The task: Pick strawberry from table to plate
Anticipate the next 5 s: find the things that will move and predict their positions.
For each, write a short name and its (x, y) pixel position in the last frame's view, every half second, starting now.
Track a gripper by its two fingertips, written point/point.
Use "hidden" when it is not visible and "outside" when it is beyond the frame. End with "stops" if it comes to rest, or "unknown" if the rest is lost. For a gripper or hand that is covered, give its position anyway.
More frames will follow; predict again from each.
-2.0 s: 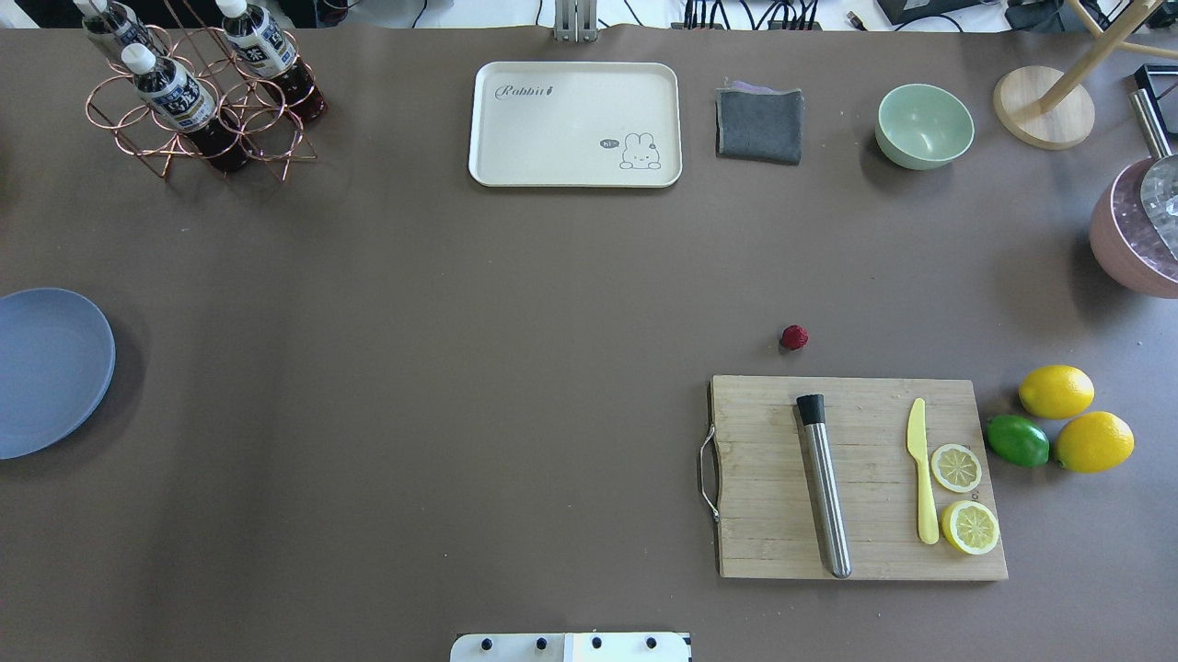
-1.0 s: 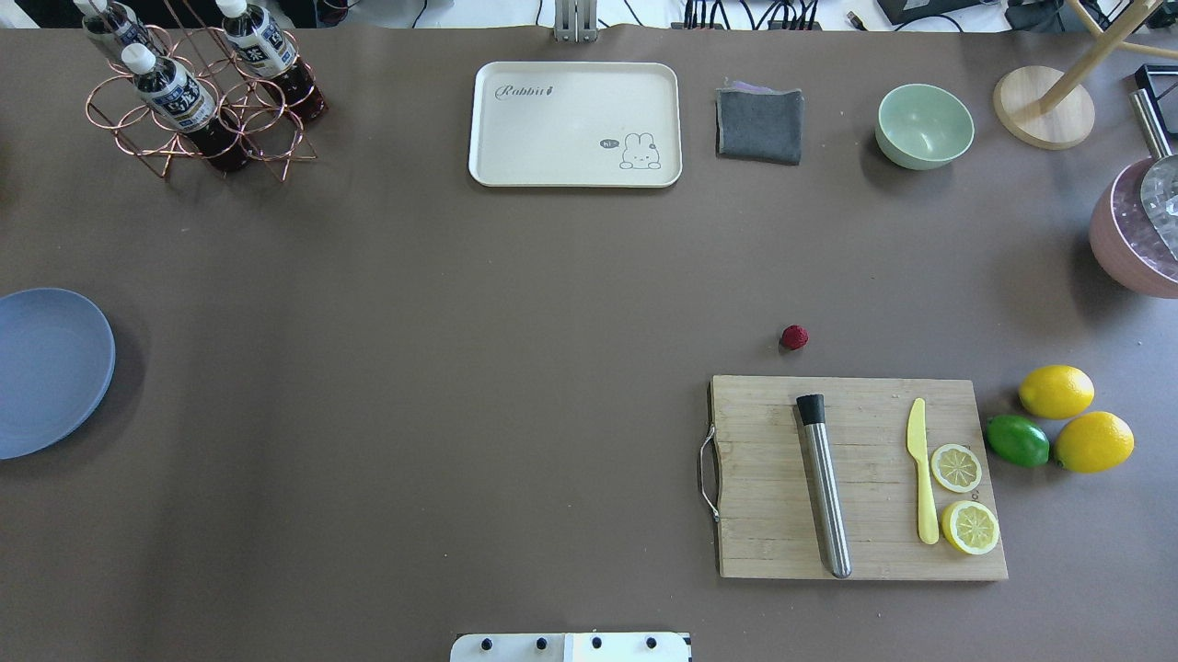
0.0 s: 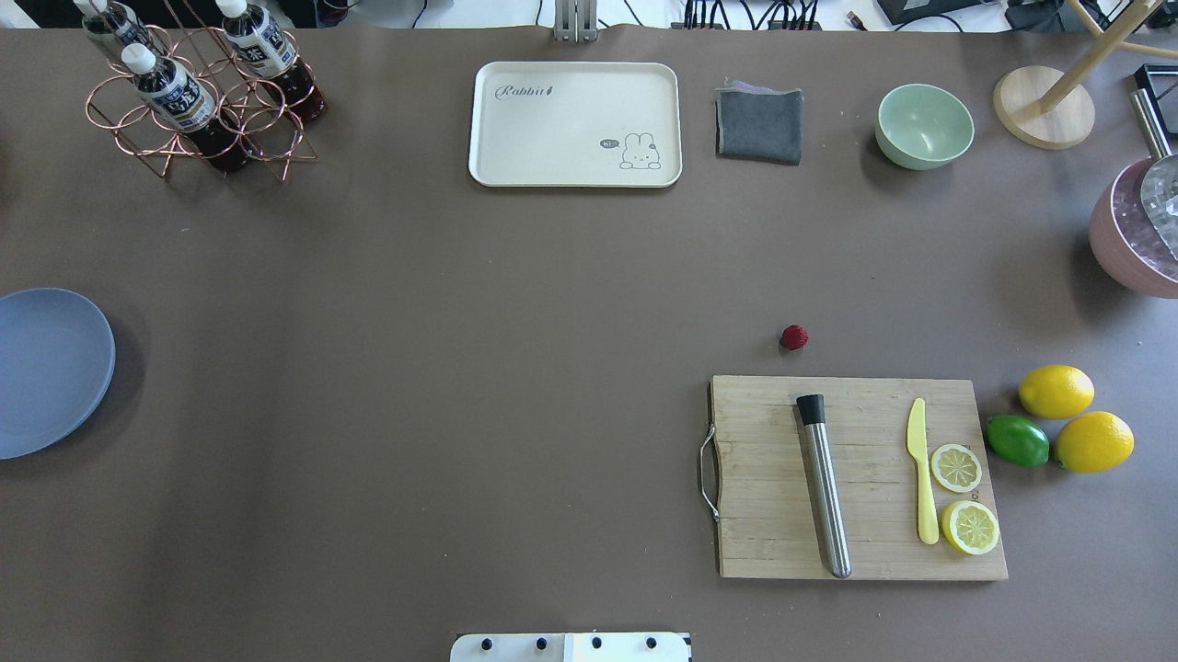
blue plate: (20, 373) (20, 373) (20, 373) (20, 373) (20, 373) (20, 373) (20, 373) (25, 371) (46, 359) (128, 336) (271, 311)
robot's left gripper: outside outside outside outside outside outside outside outside outside (20, 323)/(23, 322) (192, 315)/(195, 314)
robot's right gripper: outside outside outside outside outside outside outside outside outside outside (1068, 234)/(1131, 232)

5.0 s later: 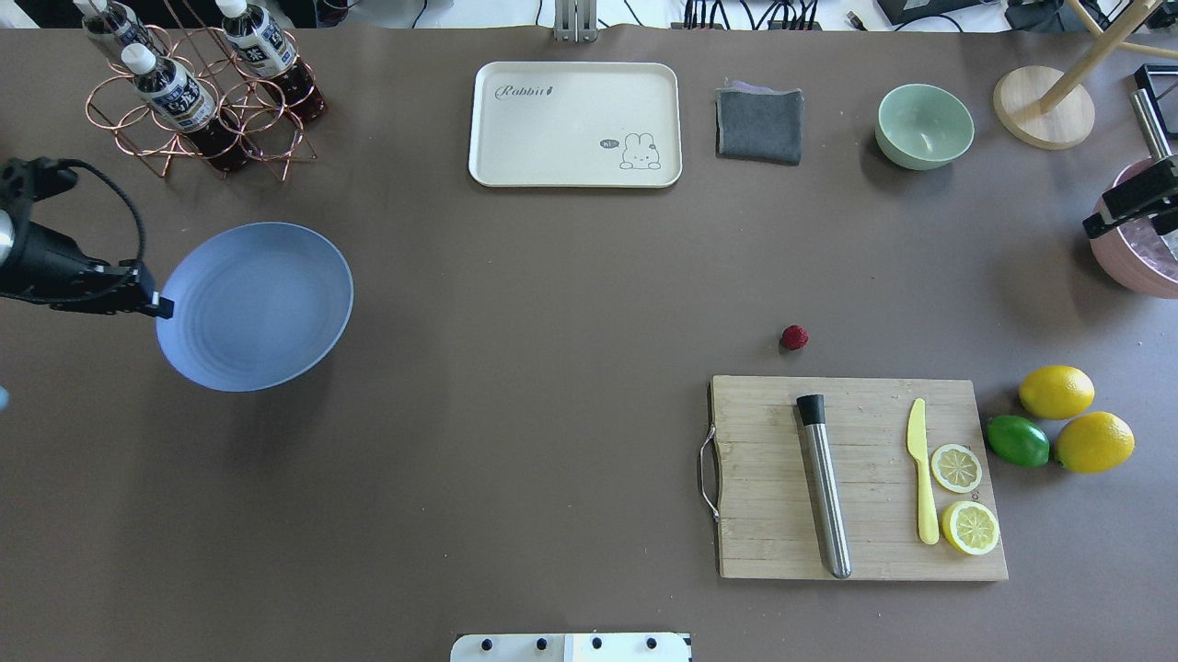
blue plate: (254, 307) (431, 353) (571, 401) (593, 425) stops
red strawberry: (793, 336) (793, 336) (793, 336) (793, 336) (791, 337) (739, 357) (687, 376) (635, 396) hidden hidden (587, 449)
robot's left gripper: (171, 313)/(174, 312) (382, 345)/(384, 344) (481, 418)/(483, 417) (503, 442)/(508, 440) (484, 448)/(532, 432) (482, 446)/(533, 429) (439, 389)/(491, 370) (290, 289)/(346, 280) (198, 270)/(255, 267) (183, 274)/(241, 272) (174, 275)/(233, 272)
robot's right gripper: (1085, 233)/(1148, 230) (889, 270)/(954, 273) (802, 326)/(868, 324) (766, 336)/(830, 333) (763, 337)/(819, 334) (772, 337)/(795, 335) (722, 318)/(746, 319) (620, 390)/(645, 393) (577, 444)/(602, 447) (574, 445)/(599, 448) (565, 411)/(633, 421)

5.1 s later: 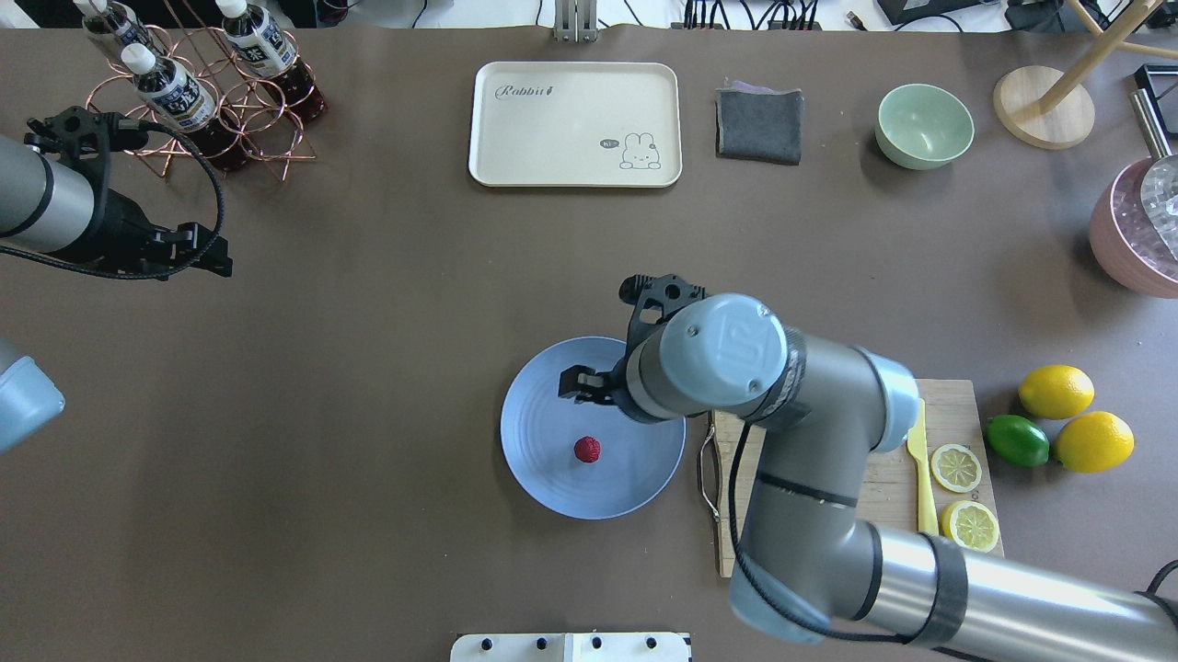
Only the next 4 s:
robot's left gripper: (166, 273)/(225, 270) (31, 253)/(91, 254) outside outside outside outside outside stops
robot's right gripper: (580, 392)/(651, 403) (804, 256)/(877, 261) (1168, 226)/outside outside outside outside outside outside outside

